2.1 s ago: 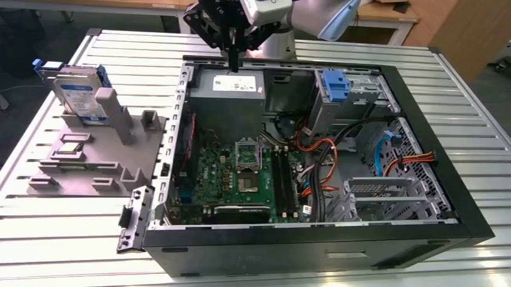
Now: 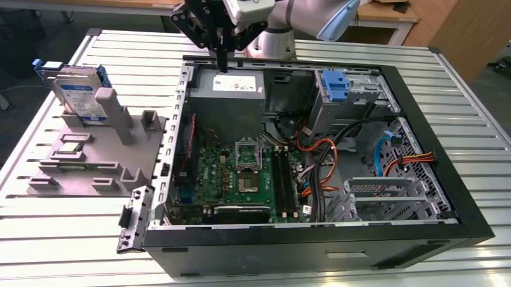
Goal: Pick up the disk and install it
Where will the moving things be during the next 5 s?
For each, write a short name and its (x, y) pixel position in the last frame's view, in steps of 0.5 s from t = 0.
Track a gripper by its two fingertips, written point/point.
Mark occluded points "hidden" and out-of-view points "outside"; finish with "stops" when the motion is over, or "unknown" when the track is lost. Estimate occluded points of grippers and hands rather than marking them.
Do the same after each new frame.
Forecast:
gripper: (226, 71)/(225, 71) (224, 71)/(224, 71) (223, 71)/(223, 71) (223, 71)/(223, 71) (221, 71)/(221, 71) (219, 70)/(219, 70) (217, 70)/(216, 70) stops

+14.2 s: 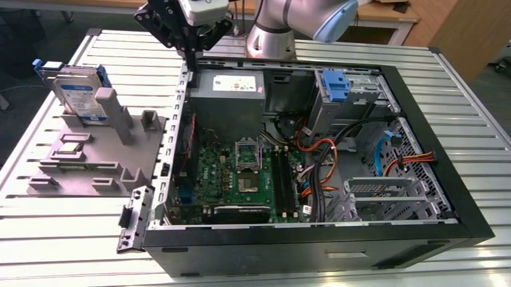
gripper: (197, 70)/(196, 70) (194, 70)/(194, 70) (191, 70)/(191, 70) (188, 69)/(187, 69) (184, 69)/(184, 69) (181, 69)/(181, 69) (179, 68)/(179, 68) (175, 67)/(175, 67) (171, 66)/(171, 66) stops

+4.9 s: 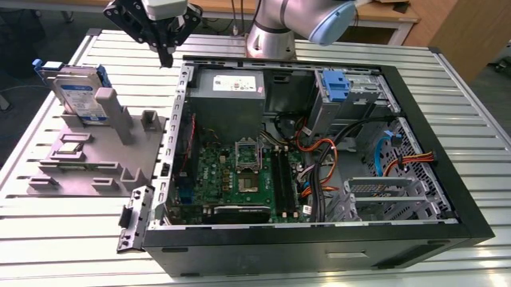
gripper: (171, 66)/(171, 66) (170, 66)/(170, 66) (168, 66)/(168, 66) (165, 65)/(164, 65) (160, 65)/(160, 65) (159, 65)/(159, 65) (159, 65)/(159, 65) (156, 65)/(155, 65) (150, 65)/(150, 65) (145, 64)/(145, 64) (141, 63)/(141, 63)

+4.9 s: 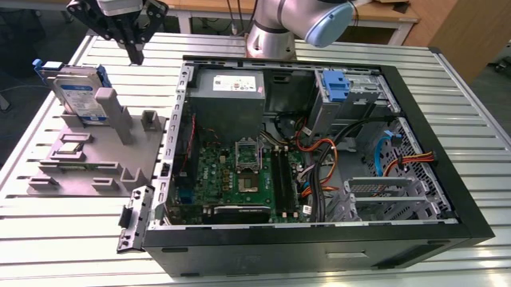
gripper: (141, 64)/(141, 64) (141, 63)/(141, 63) (141, 63)/(141, 63) (141, 62)/(141, 62) (139, 60)/(139, 60) (137, 59)/(137, 59) (137, 58)/(137, 58) (137, 58)/(137, 58) (136, 58)/(136, 58) (134, 57)/(134, 57) (130, 55)/(130, 55)

